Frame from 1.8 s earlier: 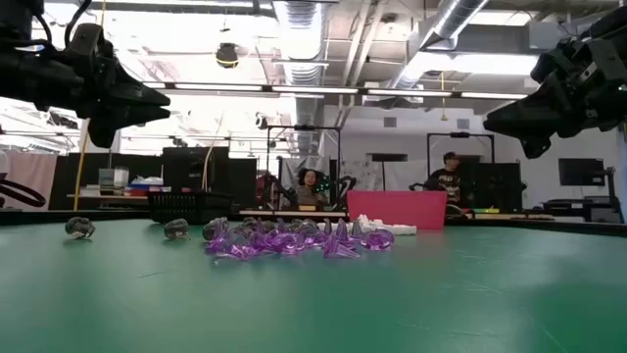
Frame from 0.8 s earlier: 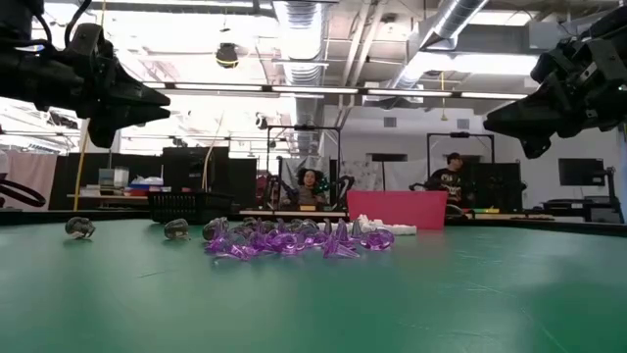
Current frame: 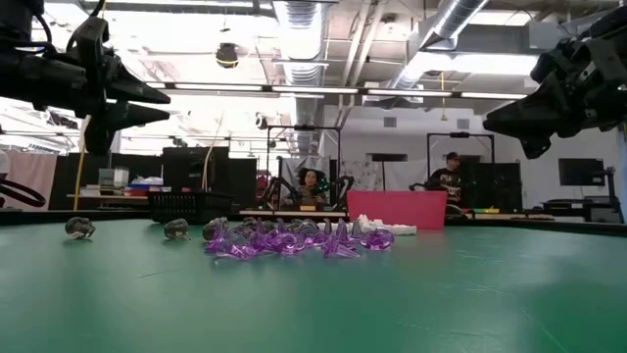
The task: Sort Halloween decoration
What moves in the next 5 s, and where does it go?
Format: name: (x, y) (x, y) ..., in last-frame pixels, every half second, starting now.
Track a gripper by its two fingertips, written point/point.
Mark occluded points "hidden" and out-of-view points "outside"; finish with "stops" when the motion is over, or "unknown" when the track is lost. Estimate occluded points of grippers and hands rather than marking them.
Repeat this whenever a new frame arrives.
gray skull ring: (297, 227) (297, 227) (297, 227) (297, 227) (297, 227) (297, 227) (297, 227) (297, 227) (288, 214) (267, 182) (246, 150)
robot's left gripper: (168, 115)/(169, 103) (167, 118)/(170, 104) (169, 45)/(167, 28) outside outside outside outside outside stops
robot's right gripper: (485, 127)/(481, 134) (479, 100)/(476, 110) (448, 48)/(447, 59) (376, 70)/(375, 89) (292, 143)/(296, 152) (286, 205)/(290, 208) (295, 234)/(297, 232) (297, 242)/(298, 240) (297, 241)/(298, 241) (252, 183)/(255, 184) (241, 131)/(245, 132)

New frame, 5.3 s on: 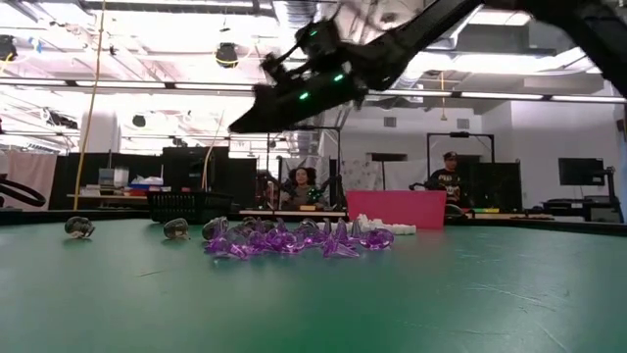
robot's right gripper: (227, 131)/(232, 132) (193, 162)/(200, 163) (191, 174)/(205, 177) (245, 52)/(246, 67) (386, 7)/(383, 19) (393, 59)/(392, 68) (319, 123)/(320, 132) (245, 152)/(250, 161) (240, 205)/(245, 206) (247, 227)/(251, 226) (245, 226)/(248, 223)

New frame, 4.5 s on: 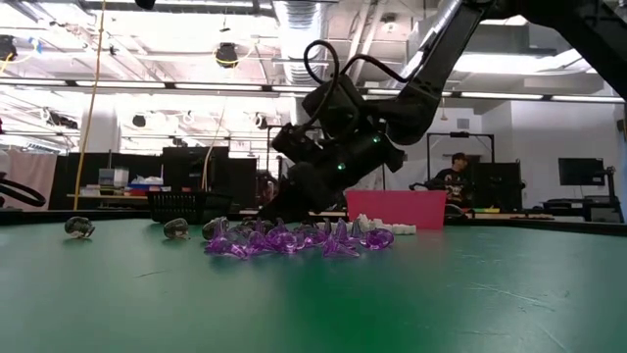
gray skull ring: (250, 225) (250, 225) hidden hidden hidden hidden (230, 191) (224, 201) (256, 224) stops
robot's right gripper: (247, 227)/(251, 226) (245, 226)/(248, 223) (225, 233)/(230, 231) (237, 243)/(240, 242) (241, 248)/(242, 246) (240, 232)/(241, 231) (222, 185)/(224, 185) (214, 137)/(216, 137) (226, 167)/(229, 169) (268, 138)/(266, 145) (272, 180)/(270, 187)

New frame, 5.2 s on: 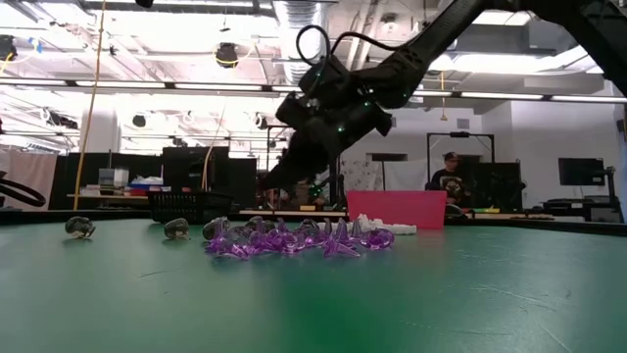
gray skull ring: (256, 224) (256, 224) (255, 224) (255, 221) (250, 205) (223, 157) (218, 134) (210, 136) (201, 154) (194, 172) hidden
robot's left gripper: outside outside outside outside outside outside outside outside (166, 13)/outside (153, 45)/(156, 31) (149, 55)/(152, 42)
robot's right gripper: (258, 187)/(257, 190) (256, 216)/(258, 214) (250, 238)/(253, 236) (254, 241)/(255, 240) (242, 208)/(245, 208) (217, 154)/(221, 154) (217, 131)/(221, 132) (212, 132)/(217, 132) (191, 156)/(198, 156) (192, 176)/(199, 176) (192, 168)/(203, 168)

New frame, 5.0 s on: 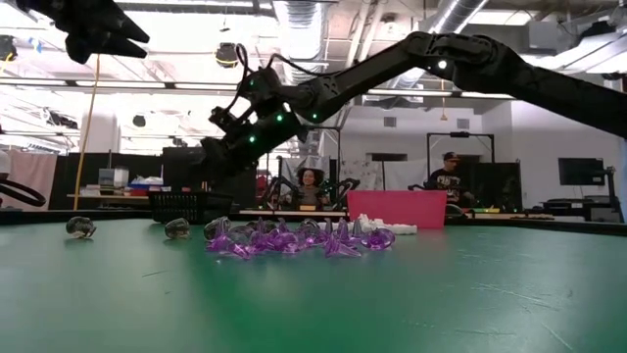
robot's left gripper: (148, 56)/(151, 42) (149, 54)/(153, 41) (151, 51)/(154, 37) (151, 51)/(155, 37) (154, 60)/(159, 47) (161, 71)/(167, 58) stops
robot's right gripper: (192, 173)/(202, 173) (238, 104)/(241, 109) (318, 95)/(317, 97) (380, 72)/(379, 74) (396, 125)/(395, 127) (323, 170)/(322, 171) (300, 187)/(299, 190) (308, 211)/(305, 214) (307, 235)/(305, 236) (302, 229)/(300, 230) (302, 229)/(300, 229)

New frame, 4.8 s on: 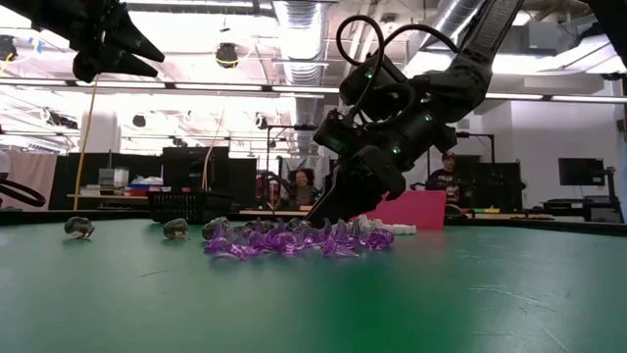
gray skull ring: (305, 227) (303, 227) (299, 223) (291, 211) (284, 200) hidden hidden hidden hidden hidden hidden
robot's right gripper: (303, 230)/(300, 230) (301, 235)/(298, 234) (299, 246)/(298, 245) (300, 234)/(299, 234) (279, 196)/(281, 198) (245, 139)/(248, 141) (195, 148)/(200, 149) (179, 168)/(186, 169) (180, 164)/(190, 171) (265, 107)/(263, 114) (326, 122)/(326, 123)

